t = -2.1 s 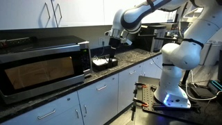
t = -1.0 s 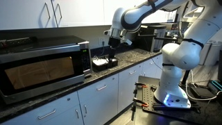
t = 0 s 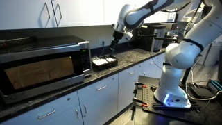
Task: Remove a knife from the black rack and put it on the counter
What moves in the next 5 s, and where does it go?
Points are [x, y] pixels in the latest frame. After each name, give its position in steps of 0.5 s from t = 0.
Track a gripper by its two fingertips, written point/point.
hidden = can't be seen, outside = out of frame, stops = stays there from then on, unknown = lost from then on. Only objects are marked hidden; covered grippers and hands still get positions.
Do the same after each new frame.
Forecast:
gripper: [113, 49]/[111, 52] [120, 46]/[116, 47] [120, 45]/[117, 47] [120, 44]/[115, 45] [117, 43]/[111, 43] [117, 45]/[111, 45] [117, 46]/[111, 46] [118, 52]/[111, 52] [118, 54]/[112, 54] [115, 55]/[109, 56] [112, 58]/[107, 58]

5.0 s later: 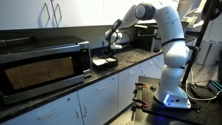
white plastic knife: [111, 60] [111, 60] [111, 60] [111, 60] [110, 60] [110, 58] [109, 54] [113, 52] [120, 52] [125, 52] [125, 55]
gripper: [112, 58]/[107, 58] [110, 60]/[107, 61] [111, 60]/[108, 60] [111, 61]/[108, 61] [110, 61]/[109, 61] [110, 59]/[109, 59] [110, 54]/[110, 54] [115, 53]/[115, 53] [122, 53]/[122, 53] [127, 53]/[126, 53] [126, 56]/[126, 56]

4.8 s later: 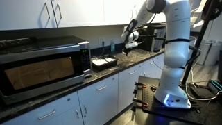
white plastic knife: [126, 54] [123, 57] [122, 57] [123, 59] [123, 59] stops
gripper: [127, 55]/[127, 55] [125, 58]/[125, 58] [124, 58]/[123, 58] [124, 59]/[124, 59] [124, 60]/[124, 60] [125, 60]/[124, 61] [126, 59]/[122, 60] [127, 56]/[121, 58] [126, 55]/[121, 57] stops

